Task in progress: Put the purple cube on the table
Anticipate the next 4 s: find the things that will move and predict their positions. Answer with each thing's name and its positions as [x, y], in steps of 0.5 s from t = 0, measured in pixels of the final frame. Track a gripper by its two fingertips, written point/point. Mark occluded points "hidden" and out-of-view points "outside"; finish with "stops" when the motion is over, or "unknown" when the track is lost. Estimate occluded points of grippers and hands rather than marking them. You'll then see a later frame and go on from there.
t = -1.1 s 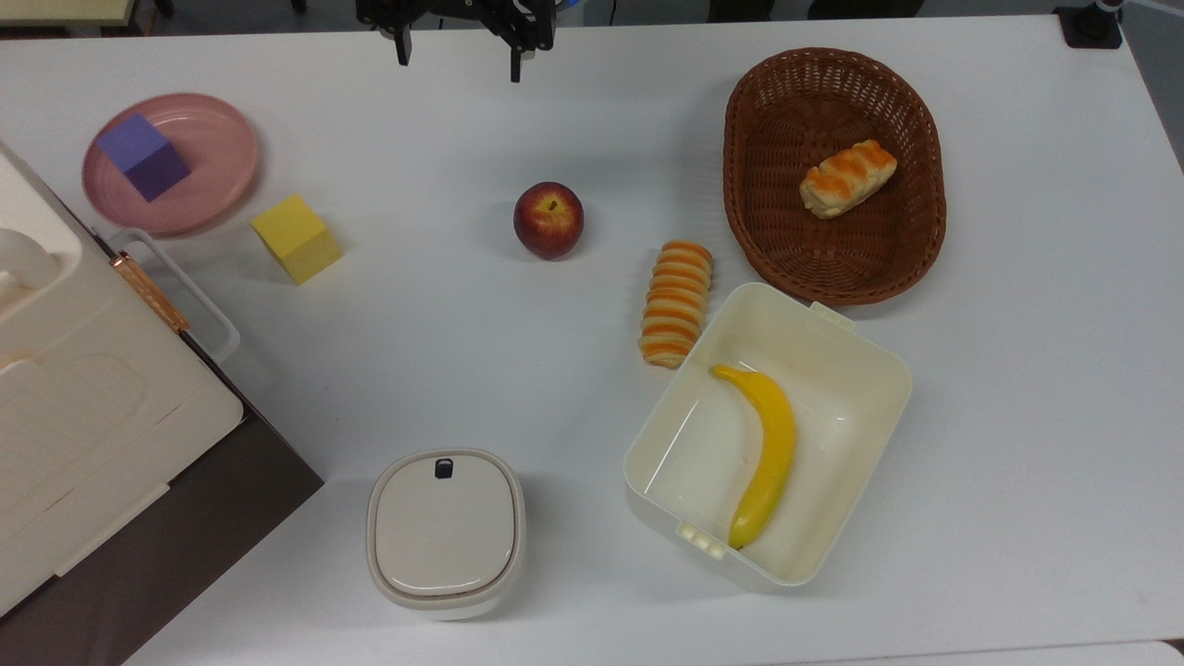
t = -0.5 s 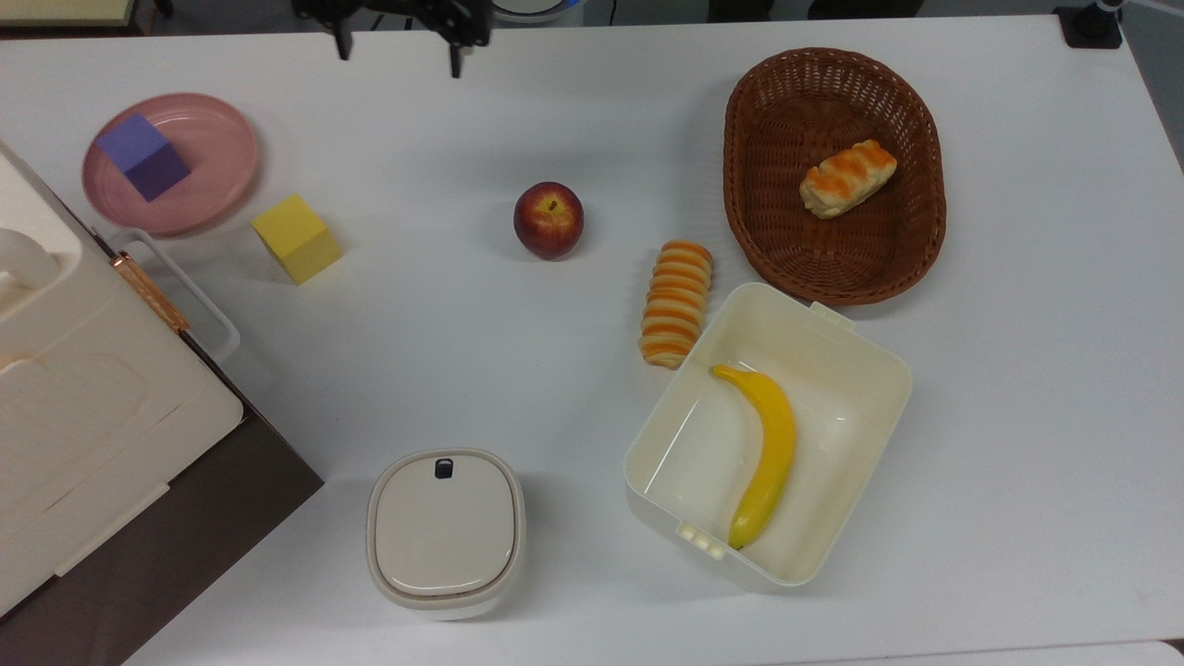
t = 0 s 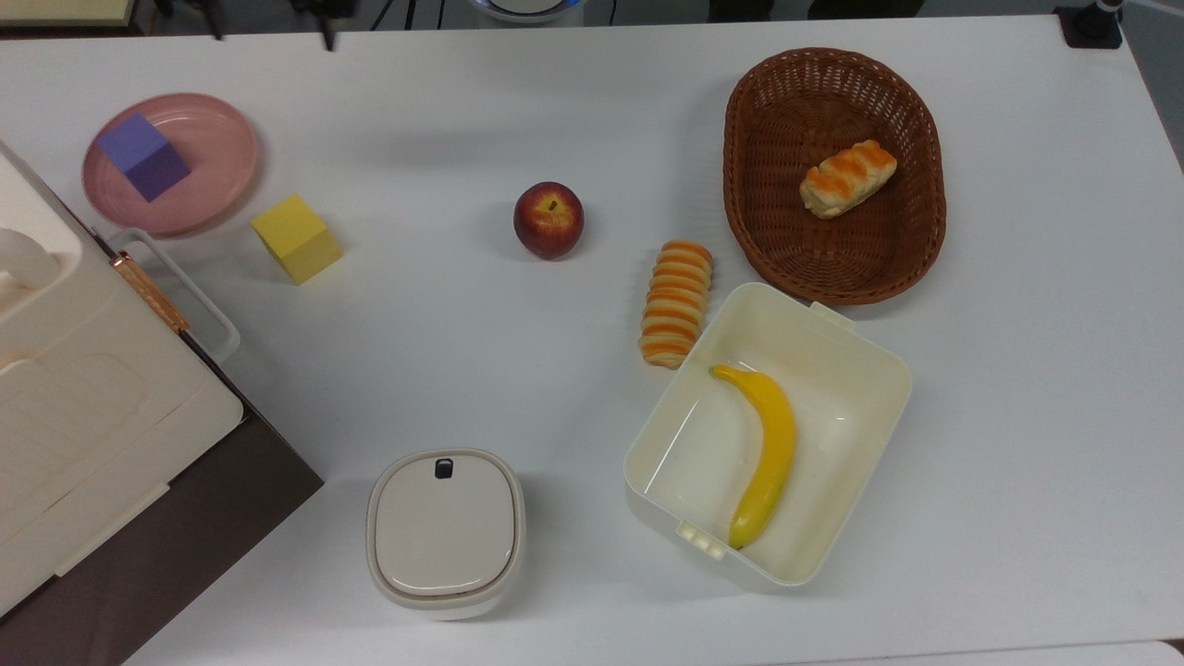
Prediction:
purple cube: [144, 157] [144, 157] [144, 157] [144, 157] [143, 158] [149, 161] [222, 175] [328, 208] [364, 298]
black robot gripper: [218, 37]/[331, 50] [125, 77]/[226, 70] [96, 122]/[184, 88] [95, 158]/[176, 123] [107, 175]/[177, 143] [117, 170]/[176, 149] [188, 180]/[252, 163] [299, 197]/[372, 181] [370, 215]/[466, 198]

